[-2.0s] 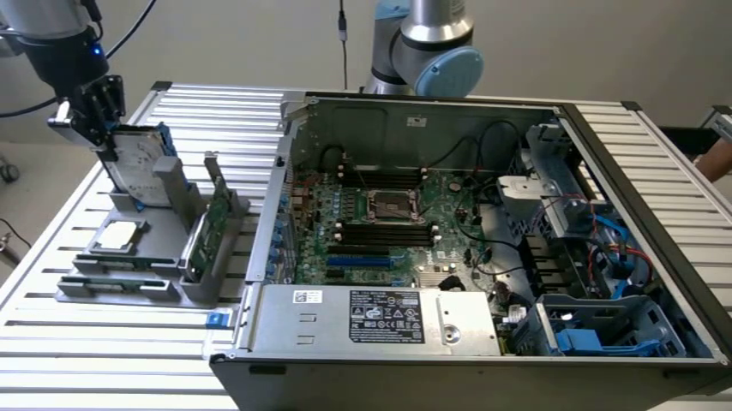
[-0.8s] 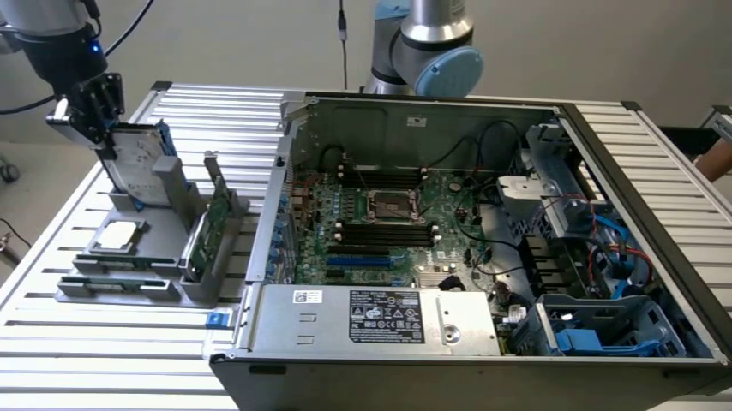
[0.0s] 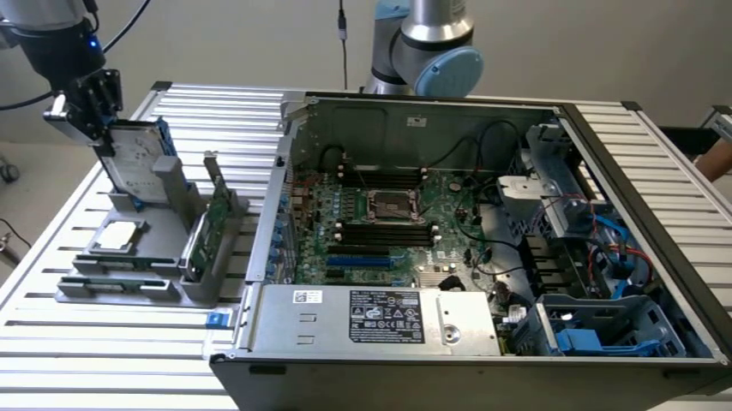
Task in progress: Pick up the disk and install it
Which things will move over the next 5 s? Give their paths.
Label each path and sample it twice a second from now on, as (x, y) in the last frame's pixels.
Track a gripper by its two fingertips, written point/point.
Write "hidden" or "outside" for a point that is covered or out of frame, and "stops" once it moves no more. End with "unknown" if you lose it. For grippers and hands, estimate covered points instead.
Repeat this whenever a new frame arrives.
hard drive in blue caddy: (142, 163) (141, 162) (141, 161) (139, 158) (137, 153) (133, 145) (128, 133) (121, 120) (116, 106) (116, 96) (122, 87)
gripper: (119, 149)/(112, 159) (119, 149)/(112, 158) (118, 148)/(111, 157) (117, 145)/(110, 155) (115, 142)/(108, 151) (111, 134)/(104, 143) (105, 122)/(97, 132) (97, 109)/(89, 118) (90, 94)/(81, 103) (88, 82)/(79, 91) (95, 74)/(85, 83)

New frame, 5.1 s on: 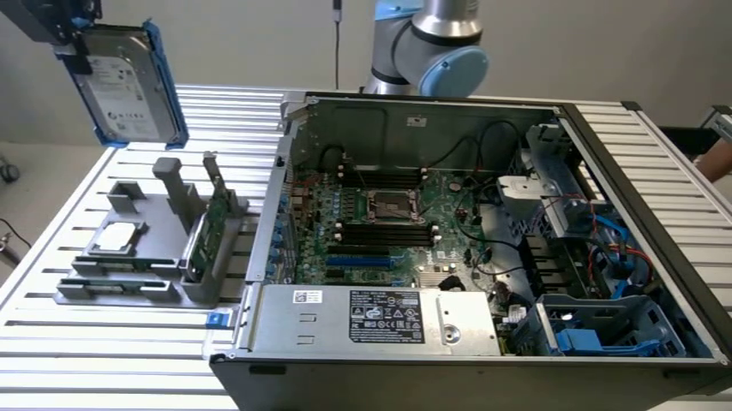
hard drive in blue caddy: (124, 86) (134, 78) (145, 71) (157, 64) (168, 62) (181, 60) (196, 60) (218, 66) (231, 72) (239, 76) (257, 83)
gripper: (96, 73)/(87, 82) (106, 65)/(97, 75) (117, 57)/(107, 67) (126, 51)/(118, 60) (137, 47)/(128, 56) (149, 47)/(140, 57) (161, 47)/(153, 57) (175, 47)/(167, 57) (197, 55)/(189, 66) (204, 63)/(197, 75) (221, 70)/(214, 82)

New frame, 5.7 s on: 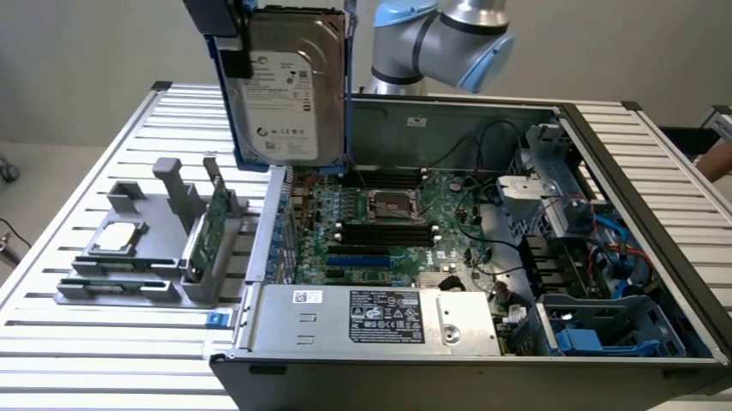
hard drive in blue caddy: (282, 91) (311, 92) (337, 97) (360, 100) (389, 105) (417, 111) (445, 116) (471, 122) (496, 129) (519, 137) (540, 145)
gripper: (249, 77)/(244, 91) (276, 80)/(272, 94) (300, 83)/(297, 98) (324, 87)/(322, 102) (349, 92)/(349, 108) (374, 98)/(375, 114) (399, 103)/(401, 120) (424, 109)/(427, 127) (447, 116)/(452, 134) (469, 123)/(475, 142) (489, 131)/(496, 151)

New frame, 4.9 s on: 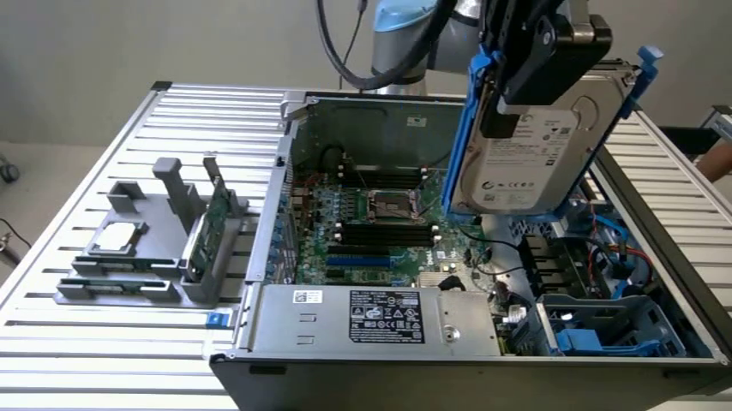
hard drive in blue caddy: (534, 143) (556, 153) (576, 162) (598, 178) (616, 196) (631, 213) (641, 225) (650, 236) (660, 247) (662, 253) (659, 257)
gripper: (486, 129)/(492, 149) (504, 139)/(512, 160) (520, 151)/(529, 172) (536, 165)/(546, 188) (553, 180)/(564, 204) (573, 195)/(586, 221) (601, 209)/(615, 235) (626, 218)/(641, 245) (632, 228)/(647, 255) (627, 236)/(642, 262) (625, 241)/(639, 267)

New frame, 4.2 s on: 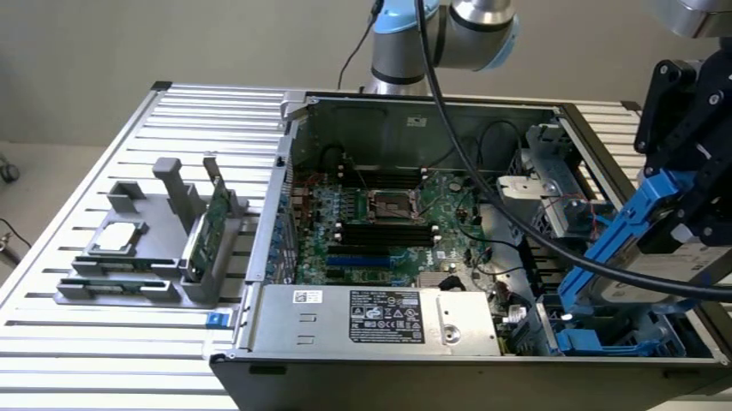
hard drive in blue caddy: (663, 251) (660, 255) (658, 259) (655, 263) (652, 266) (650, 268) (649, 270) stops
gripper: (630, 232)/(645, 258) (626, 238)/(640, 264) (625, 241)/(639, 268) (624, 243)/(638, 269) (625, 245)/(638, 271) (623, 247)/(636, 273) (622, 249)/(635, 275) (621, 251)/(634, 277) stops

